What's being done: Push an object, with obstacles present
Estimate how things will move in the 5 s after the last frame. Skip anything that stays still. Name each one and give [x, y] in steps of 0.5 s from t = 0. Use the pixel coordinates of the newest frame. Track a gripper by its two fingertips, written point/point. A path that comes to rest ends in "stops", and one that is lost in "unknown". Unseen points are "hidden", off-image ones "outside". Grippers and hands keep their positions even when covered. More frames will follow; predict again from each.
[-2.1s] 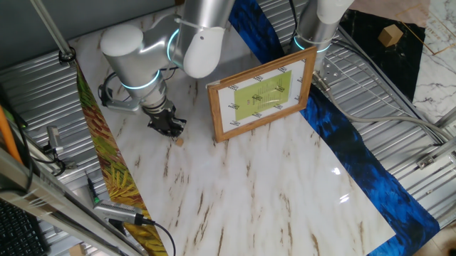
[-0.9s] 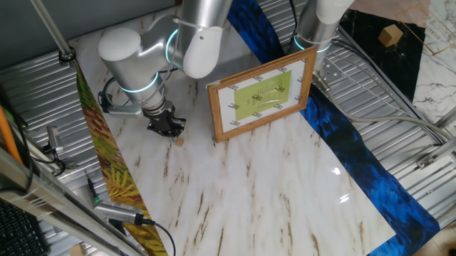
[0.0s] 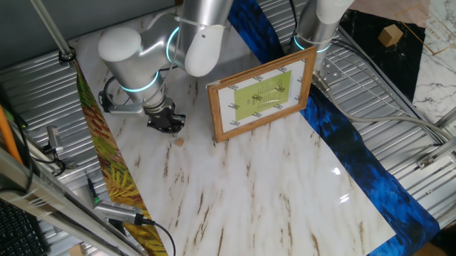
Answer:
small wooden cube: [180, 142] [180, 142] [185, 146] [190, 149] [190, 149] [190, 149] [192, 152] [197, 159] [203, 164] [206, 166] [208, 167]
gripper: [175, 136]/[175, 136] [176, 137]/[176, 137] [180, 148]/[180, 148] [185, 155]/[185, 155] [181, 147]/[181, 147] [186, 142]/[186, 142] [188, 149]/[188, 149] [194, 159]/[194, 159] [198, 163]/[198, 163] [201, 166]/[201, 166] [203, 168]/[203, 168]

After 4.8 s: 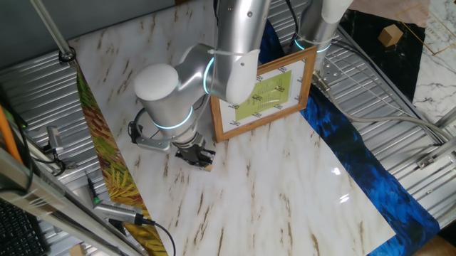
gripper: [203, 168]/[203, 168] [203, 168]/[203, 168] [202, 166]/[202, 166] [201, 166]/[201, 166] [199, 163]/[199, 163] [200, 159]/[200, 159] [203, 158]/[203, 158] [204, 160]/[204, 160] [206, 160]/[206, 160] [208, 162]/[208, 162] [209, 167]/[209, 167]

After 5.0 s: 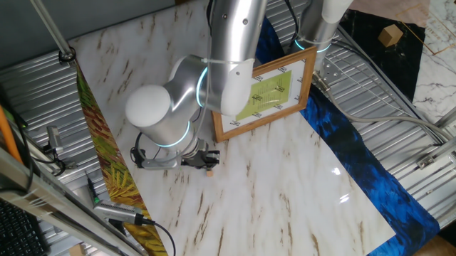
small wooden cube: [209, 173] [211, 183] [212, 189] [212, 191] [212, 191] [212, 191] [212, 191] [212, 191] [214, 192] [220, 193] [225, 193]
gripper: [209, 167]/[209, 167] [213, 177]/[213, 177] [218, 186]/[218, 186] [221, 189]/[221, 189] [221, 187]/[221, 187] [216, 184]/[216, 184] [206, 188]/[206, 188] [203, 191]/[203, 191] [207, 192]/[207, 192] [214, 193]/[214, 193] [221, 191]/[221, 191]

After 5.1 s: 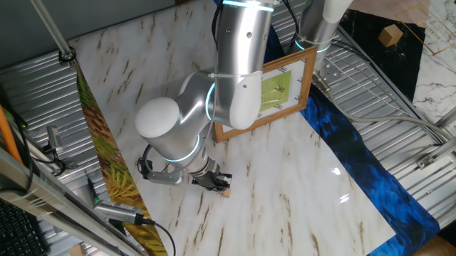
small wooden cube: [227, 193] [229, 194] [229, 194] [229, 194] [229, 194] [229, 194] [230, 194] [233, 195] [245, 197] [252, 199] [257, 201]
gripper: [223, 191]/[223, 191] [226, 191]/[226, 191] [226, 191]/[226, 191] [226, 191]/[226, 191] [226, 191]/[226, 191] [221, 190]/[221, 190] [222, 195]/[222, 195] [229, 197]/[229, 197] [241, 197]/[241, 197] [250, 196]/[250, 196] [253, 198]/[253, 198]

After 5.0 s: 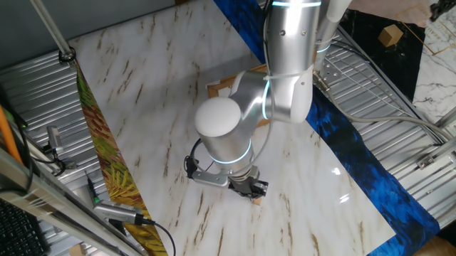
small wooden cube: [257, 201] [258, 201] [260, 202] [260, 202] [260, 202] [260, 202] [260, 202] [260, 202] [260, 202] [261, 202] [269, 204]
gripper: [254, 198]/[254, 198] [254, 199]/[254, 199] [256, 201]/[256, 201] [256, 200]/[256, 200] [256, 200]/[256, 200] [256, 200]/[256, 200] [256, 200]/[256, 200] [256, 200]/[256, 200] [255, 200]/[255, 200] [257, 203]/[257, 203] [268, 206]/[268, 206]

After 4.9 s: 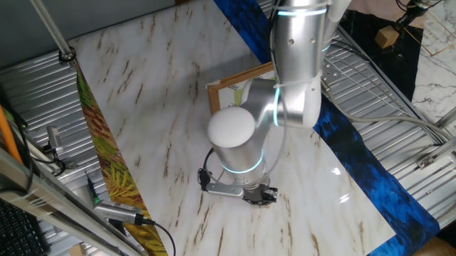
gripper: [261, 205]/[261, 205] [270, 206]/[270, 206] [265, 202]/[265, 202] [247, 194]/[247, 194] [234, 193]/[234, 193] [233, 192]/[233, 192] [233, 192]/[233, 192] [214, 192]/[214, 192] [191, 188]/[191, 188] [192, 188]/[192, 188] [184, 180]/[184, 180]

